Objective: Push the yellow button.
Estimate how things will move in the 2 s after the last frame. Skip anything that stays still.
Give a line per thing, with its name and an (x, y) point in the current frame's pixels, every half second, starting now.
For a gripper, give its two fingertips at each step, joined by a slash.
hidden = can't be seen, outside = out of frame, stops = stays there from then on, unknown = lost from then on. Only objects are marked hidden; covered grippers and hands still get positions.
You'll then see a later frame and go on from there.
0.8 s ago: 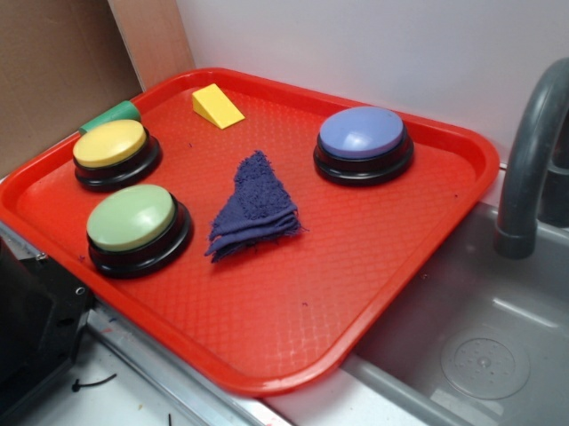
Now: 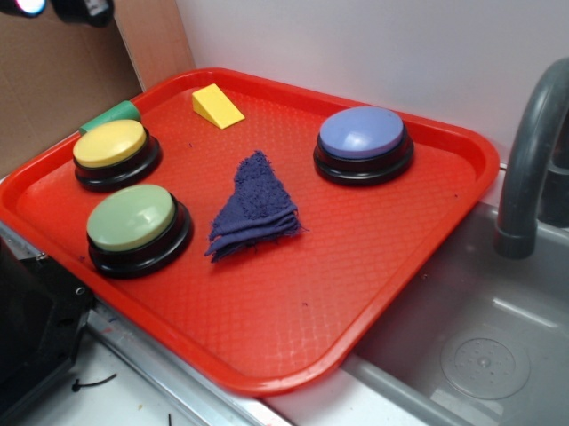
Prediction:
robot's right gripper: (40, 16)/(96, 23) (49, 84)/(110, 87) (81, 133)/(135, 140) (84, 146)/(137, 153) (65, 117)/(120, 124)

